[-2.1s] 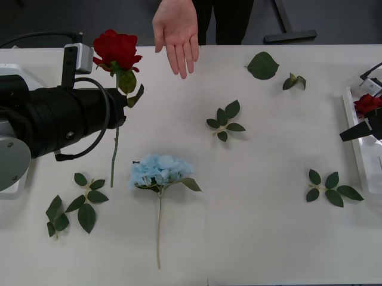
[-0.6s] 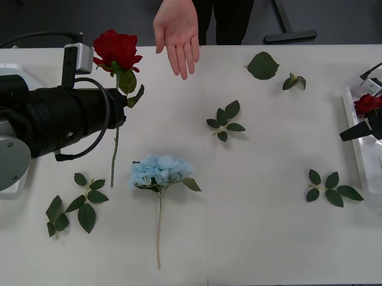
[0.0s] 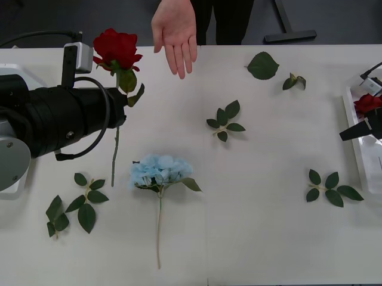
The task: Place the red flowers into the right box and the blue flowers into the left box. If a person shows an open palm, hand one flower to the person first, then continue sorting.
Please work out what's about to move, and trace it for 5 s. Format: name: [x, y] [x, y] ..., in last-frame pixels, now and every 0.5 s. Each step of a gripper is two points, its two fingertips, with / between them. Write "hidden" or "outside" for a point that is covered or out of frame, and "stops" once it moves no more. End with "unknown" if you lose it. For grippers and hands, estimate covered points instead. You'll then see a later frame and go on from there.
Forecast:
red rose: [118, 101] [128, 97] [165, 85] [203, 73] [242, 50] [269, 43] [284, 41] [283, 41] [283, 41] [282, 43] [278, 49]
robot's left gripper: [123, 99]/[123, 99] [133, 97]/[133, 97] [163, 96]/[162, 96] [206, 85]/[206, 84] [248, 56]/[248, 56] [285, 45]/[285, 45] [291, 45]/[291, 45] [290, 45]/[290, 45] [290, 45]/[290, 45] [290, 45]/[290, 45] [293, 46]/[286, 45]
robot's right gripper: [342, 136]/[356, 132] [342, 136]/[356, 132] [342, 136]/[356, 132] [342, 136]/[357, 132] [342, 136]/[357, 132] [339, 135]/[351, 131] [333, 128]/[339, 125] [309, 126]/[306, 119] [278, 121]/[272, 114] [260, 115]/[259, 113] [259, 114]/[259, 114]

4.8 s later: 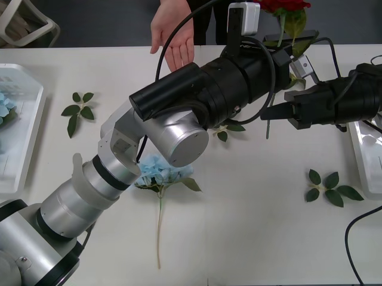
red rose: [281, 44] [273, 57] [288, 29] hidden hidden hidden hidden hidden hidden hidden hidden
robot's left gripper: [290, 45]/[290, 45] [305, 47]/[276, 43] [313, 48]/[270, 43] [313, 48]/[270, 43] [313, 48]/[270, 43] [313, 48]/[270, 43] [313, 48]/[270, 43] [313, 48]/[270, 43] [306, 54]/[266, 50] [260, 61]/[223, 63] [147, 163]/[126, 151]
robot's right gripper: [259, 114]/[259, 114] [258, 110]/[258, 110] [259, 77]/[259, 77] [254, 15]/[255, 15] outside outside [232, 4]/outside [258, 45]/[269, 28] [315, 91]/[316, 72] [326, 114]/[323, 93] [321, 112]/[318, 89]

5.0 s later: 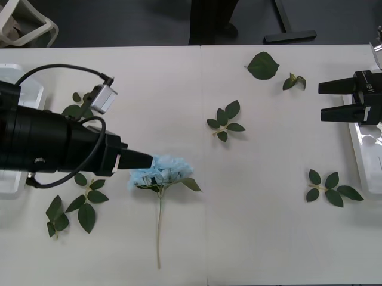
blue hydrangea: [162, 201] [162, 201] [162, 201] [162, 201] [162, 201] [162, 201] [163, 198] [137, 180] [45, 135] hidden hidden
robot's left gripper: [147, 163]/[126, 151] [140, 217]/[114, 209] [157, 233]/[126, 224] [173, 224]/[143, 215] [177, 216]/[147, 204] [176, 211]/[151, 201] [161, 203]/[161, 203] [151, 189]/[150, 189] [39, 145]/[39, 145] outside outside
robot's right gripper: [321, 112]/[318, 89] [320, 111]/[317, 88] [314, 105]/[313, 80] stops

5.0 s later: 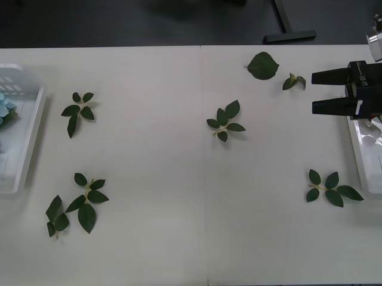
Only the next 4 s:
robot's left gripper: outside outside outside outside outside [67, 160]/[34, 139] [115, 190]/[92, 164] [106, 202]/[104, 157] [127, 186]/[132, 154]

